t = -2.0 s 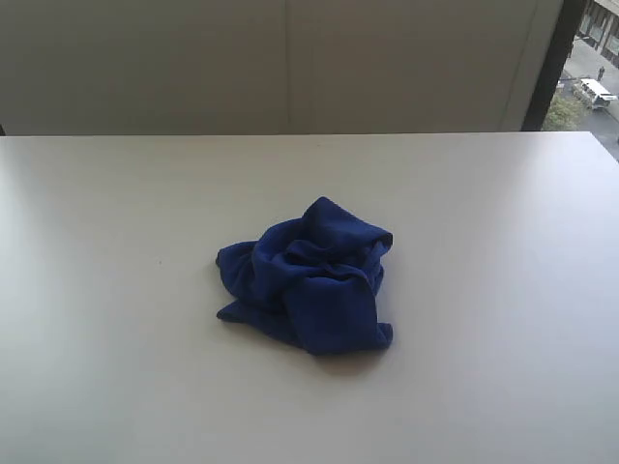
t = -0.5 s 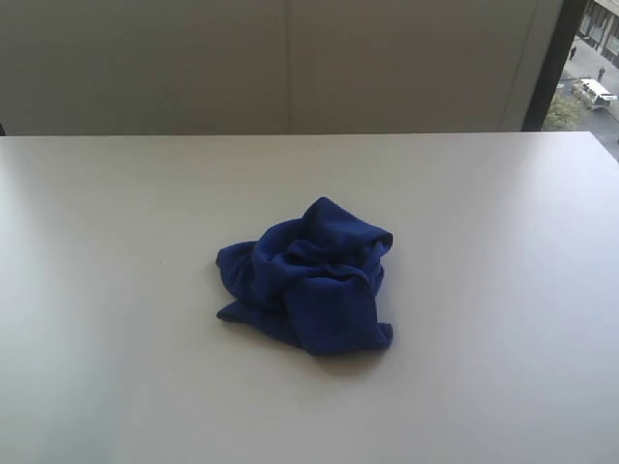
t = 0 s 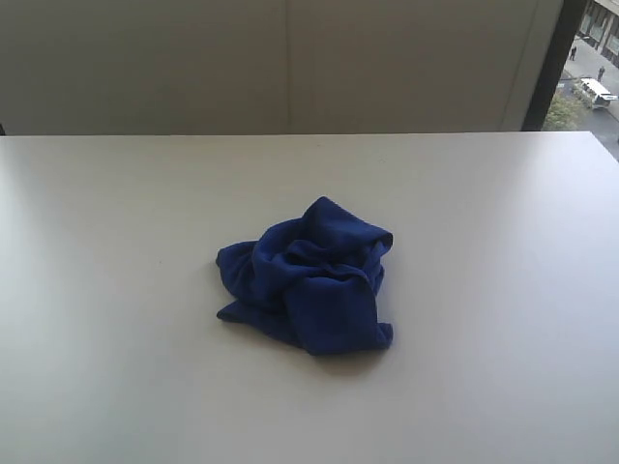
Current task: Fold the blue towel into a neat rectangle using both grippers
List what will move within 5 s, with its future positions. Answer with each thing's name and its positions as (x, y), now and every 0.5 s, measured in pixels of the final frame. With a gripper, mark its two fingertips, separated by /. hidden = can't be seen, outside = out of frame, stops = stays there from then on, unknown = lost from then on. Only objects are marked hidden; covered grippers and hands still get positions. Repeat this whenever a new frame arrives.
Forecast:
robot's left gripper: outside (136, 129)/(139, 130) (208, 157)/(211, 160) (275, 274)/(278, 276) (368, 288)/(392, 299) (353, 305)/(404, 326) (347, 316)/(350, 318) (317, 244)/(320, 247) (336, 339)/(342, 389) (330, 329)/(332, 380) (341, 309)/(346, 360)

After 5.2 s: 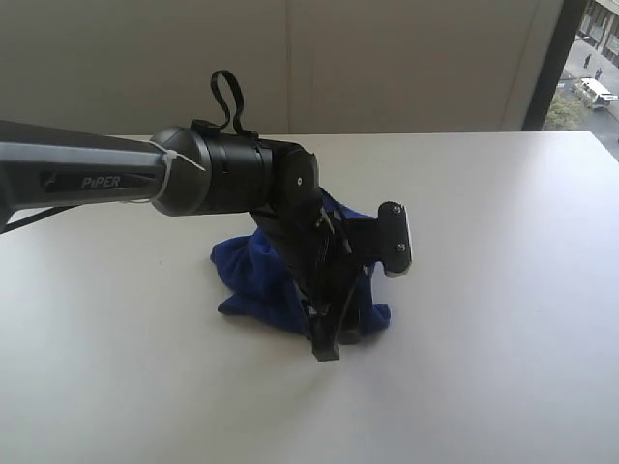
robot's left gripper: (348, 292)/(356, 342) (360, 261)/(374, 309) (360, 295)/(361, 298) (371, 306)/(377, 358) (373, 324)/(376, 347) (381, 298)/(383, 311) (292, 252)/(293, 265) (243, 268)/(251, 297) (234, 277)/(272, 317) (238, 268)/(278, 306) (252, 297)/(290, 320)

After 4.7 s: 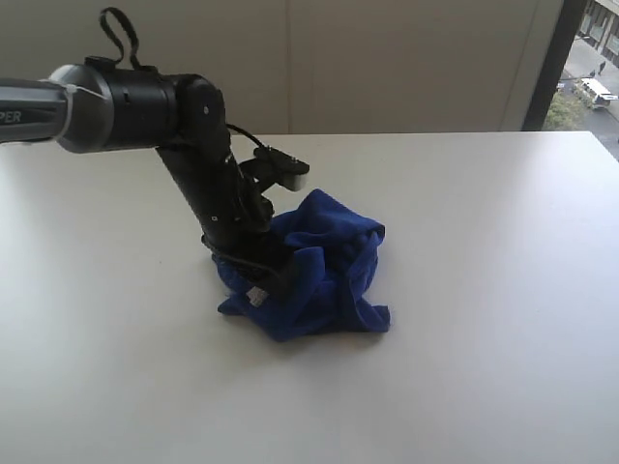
blue towel: (304, 269) (304, 270) (303, 270) (224, 179) (195, 179) (170, 228) (146, 279) (131, 279) (127, 270) (146, 247) (283, 207)
robot's left gripper: (247, 269)/(289, 295) (262, 303)/(298, 323) (251, 260)/(253, 263) outside outside (78, 102)/(81, 107) (38, 235)/(40, 240) outside outside outside (92, 181)/(96, 186)
robot's right gripper: outside outside outside outside outside outside outside (438, 252)/(438, 252) (252, 313)/(271, 266) (252, 248)/(253, 247) (419, 54)/(420, 53)

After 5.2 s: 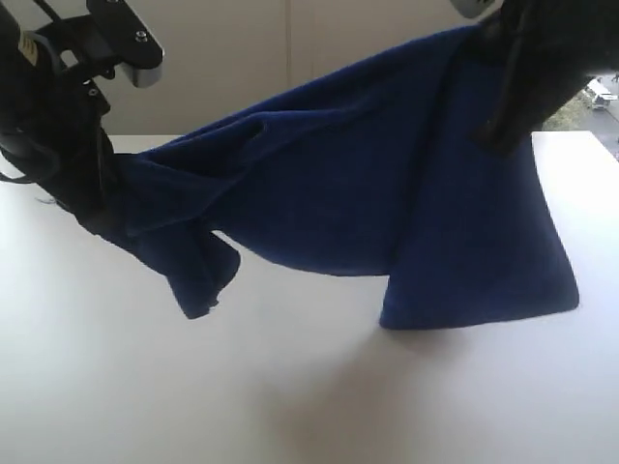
blue towel: (366, 190) (258, 278) (213, 322) (221, 318) (232, 300) (242, 281) (280, 298) (336, 339) (348, 363) (332, 377) (334, 383)
robot's left gripper: (101, 181)/(105, 186) (28, 220)/(31, 226) (9, 237)/(12, 242) (12, 237)/(15, 242) (16, 235)/(19, 241) (15, 232)/(18, 238) outside outside outside outside outside/(0, 374)
robot's right gripper: (479, 47)/(480, 45) (326, 245)/(333, 235) (389, 300)/(409, 263) (387, 312)/(400, 275) (395, 313)/(397, 305) (431, 236)/(432, 235) (574, 163)/(574, 162) outside outside outside (601, 262)/(602, 261)

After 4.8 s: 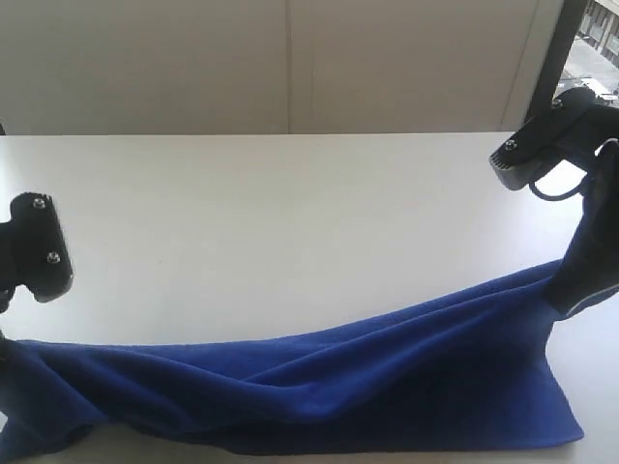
blue towel: (329, 384) (342, 383) (342, 382) (342, 381) (342, 381) (332, 361) (321, 341) (313, 334) (310, 334) (305, 317) (307, 318)
robot's left gripper: outside outside/(10, 380) (32, 281)/(31, 340) (40, 306)/(34, 366) (52, 325)/(46, 366) (4, 303)/(4, 309) outside outside outside outside (19, 223)/(21, 227)
robot's right gripper: (607, 267)/(608, 266) (591, 269)/(592, 268) (587, 266)/(588, 265) (585, 264)/(585, 263) (582, 261)/(583, 261) (612, 236)/(613, 235) outside outside outside outside (582, 212)/(583, 211)

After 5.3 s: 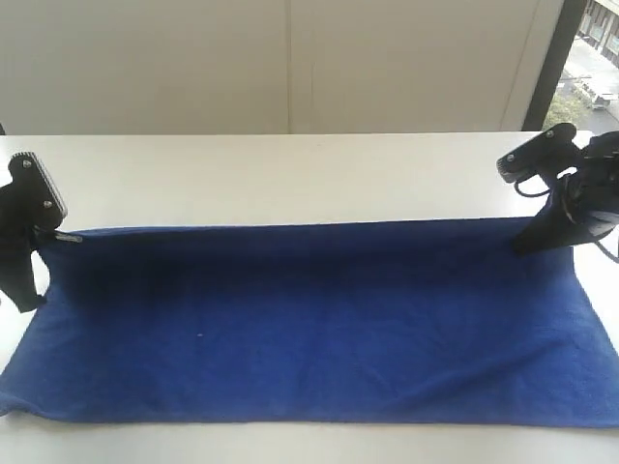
blue towel: (309, 323) (309, 331) (309, 331) (309, 331) (307, 333) (299, 340) stops
robot's left gripper: (47, 238)/(49, 241) (24, 192)/(60, 230) (17, 237)/(20, 239) (30, 382)/(33, 384) (26, 415)/(29, 417) outside/(1, 441) (81, 330)/(84, 331) (357, 307)/(360, 310) (433, 387)/(435, 391) (505, 413)/(507, 418) (507, 420)/(509, 424)
robot's right gripper: (565, 227)/(565, 227) (580, 211)/outside (552, 251)/(574, 246) (556, 291)/(557, 291) (554, 286)/(554, 286) (553, 284)/(554, 284) (537, 249)/(537, 249) (525, 262)/(525, 262) (520, 272)/(520, 272) (514, 278)/(514, 278) (515, 254)/(515, 254)

